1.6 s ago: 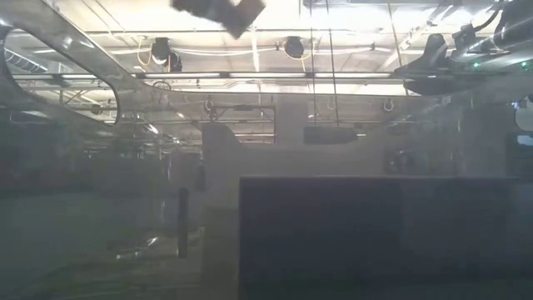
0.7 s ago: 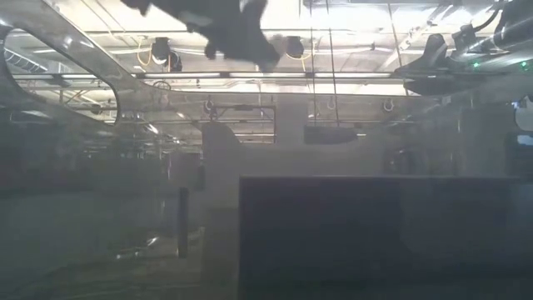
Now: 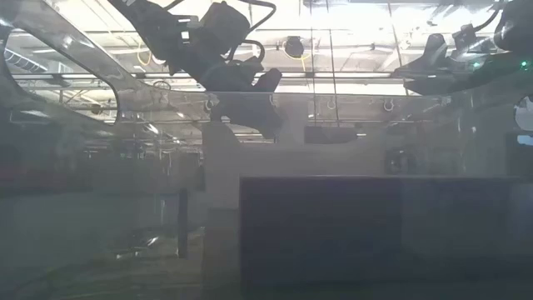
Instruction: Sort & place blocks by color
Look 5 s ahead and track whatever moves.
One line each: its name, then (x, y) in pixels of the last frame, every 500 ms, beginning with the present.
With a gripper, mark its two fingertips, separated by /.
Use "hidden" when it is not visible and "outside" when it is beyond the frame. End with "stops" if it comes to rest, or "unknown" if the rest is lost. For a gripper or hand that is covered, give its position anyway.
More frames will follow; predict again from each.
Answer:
robot's left gripper: (270, 127)/(278, 124) (266, 129)/(281, 123) (279, 106)/(288, 95) (274, 54)/(279, 40) (265, 47)/(269, 34) (260, 56)/(263, 45) (258, 58)/(262, 47) stops
robot's right gripper: (395, 75)/(403, 86) (397, 66)/(404, 78) (400, 59)/(407, 72) (398, 125)/(411, 130) (414, 172)/(421, 171) (420, 185)/(425, 183) (421, 184)/(422, 184) (417, 185)/(424, 183) (390, 161)/(395, 159) (392, 180)/(397, 176) (393, 187)/(394, 187)

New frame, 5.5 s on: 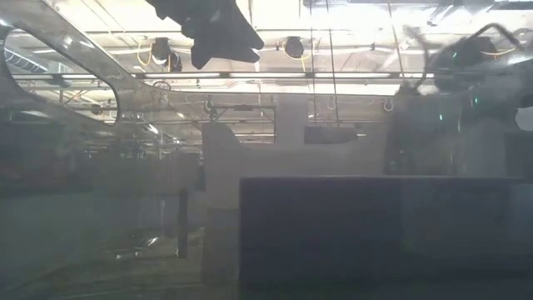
dark arch block: hidden hidden (338, 19) (301, 20) (279, 18) (279, 16) (279, 17) (277, 20) (266, 30) (242, 61) hidden
robot's left gripper: (257, 60)/(261, 49) (261, 56)/(264, 50) (277, 27)/(280, 27) (275, 9)/(282, 21) (274, 9)/(284, 17) (276, 18)/(281, 20) (277, 19)/(281, 21) (273, 26)/(278, 28) (266, 27)/(271, 29) (222, 83)/(227, 87) (151, 122)/(156, 127)
robot's right gripper: (367, 141)/(368, 141) (365, 34)/(365, 35) outside/(347, 1) (309, 6)/(308, 9) outside/(283, 0) outside outside/(279, 13) (286, 12)/(287, 31) (318, 66)/(325, 76) (365, 137)/(380, 141) (368, 147)/(382, 152)

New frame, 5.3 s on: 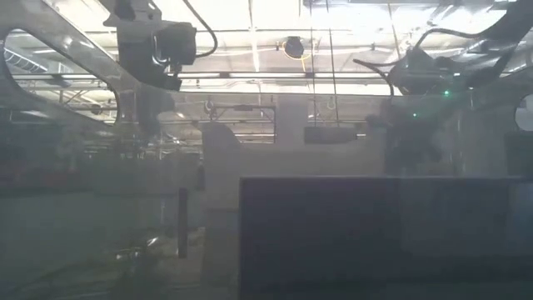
robot's left gripper: (139, 132)/(145, 137) (134, 132)/(144, 139) (135, 133)/(143, 138) (135, 133)/(143, 138) (136, 133)/(143, 138) (153, 130)/(162, 133) (236, 84)/(243, 78) outside (256, 17)/(260, 25) (266, 26)/(276, 35) (268, 31)/(273, 34)
robot's right gripper: (366, 162)/(379, 167) (362, 158)/(371, 164) (387, 172)/(395, 176) (424, 192)/(434, 191) (420, 189)/(424, 189) (336, 87)/(339, 92) (331, 28)/(332, 32) (298, 10)/(297, 21) (283, 19)/(282, 33) (264, 15)/(263, 29) (261, 16)/(260, 32)

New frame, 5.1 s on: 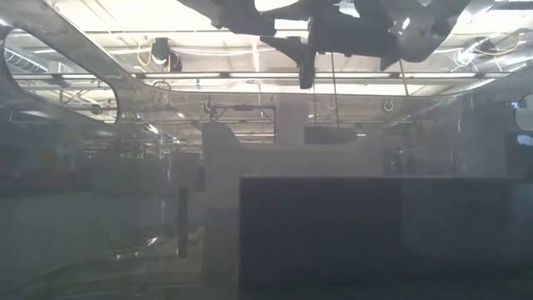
robot's left gripper: (268, 29)/(273, 32) (268, 26)/(274, 27) (259, 62)/(263, 52) (260, 128)/(265, 120) (258, 149)/(272, 135) (271, 137)/(282, 122) (275, 133)/(283, 121) (275, 133)/(283, 122) (274, 134)/(282, 123) (274, 134)/(282, 123) (279, 128)/(287, 117)
robot's right gripper: (262, 17)/(261, 36) (292, 54)/(292, 76) (345, 136)/(350, 134) (366, 160)/(360, 149) (387, 173)/(377, 163) (395, 192)/(382, 182) (388, 188)/(377, 180) (376, 192)/(368, 186) (365, 192)/(359, 188) (364, 183)/(364, 183) (319, 97)/(320, 97)

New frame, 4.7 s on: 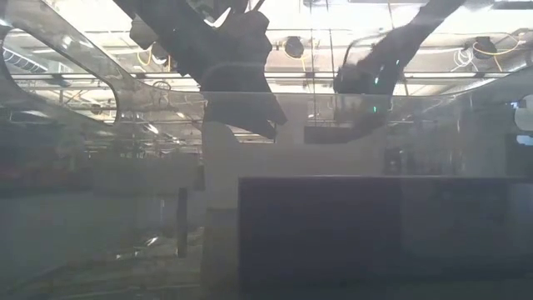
green block: hidden (311, 37) hidden (317, 8) (311, 51) (307, 84) (309, 79) hidden hidden hidden hidden
robot's left gripper: (274, 133)/(282, 122) (285, 122)/(293, 110) (292, 114)/(300, 100) (270, 137)/(279, 128) (258, 146)/(268, 139) (268, 131)/(278, 120) (274, 117)/(283, 102) (293, 91)/(302, 73) stops
robot's right gripper: (356, 161)/(356, 161) (307, 41)/(307, 43) outside outside (313, 79)/(313, 82) (312, 115)/(312, 119) (312, 97)/(310, 107) (327, 110)/(322, 114) (421, 133)/(414, 141) (467, 199)/(456, 195) (460, 202)/(456, 201)

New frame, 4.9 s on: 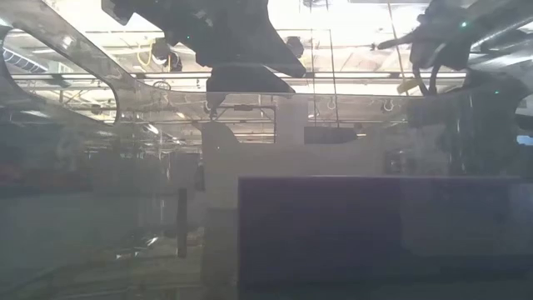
robot's left gripper: (292, 92)/(300, 75) (292, 92)/(300, 75) (297, 85)/(305, 66) (298, 84)/(307, 67) (314, 54)/(321, 42) (311, 48)/(327, 31) (321, 37)/(334, 15) (328, 9)/outside (326, 8)/outside (326, 8)/outside outside
robot's right gripper: (462, 206)/(458, 204) (366, 118)/(365, 121) outside outside outside (327, 11)/(324, 18) (331, 25)/(328, 32) (336, 45)/(333, 50) (338, 36)/(334, 42) (335, 16)/(331, 23) (335, 10)/(329, 20)

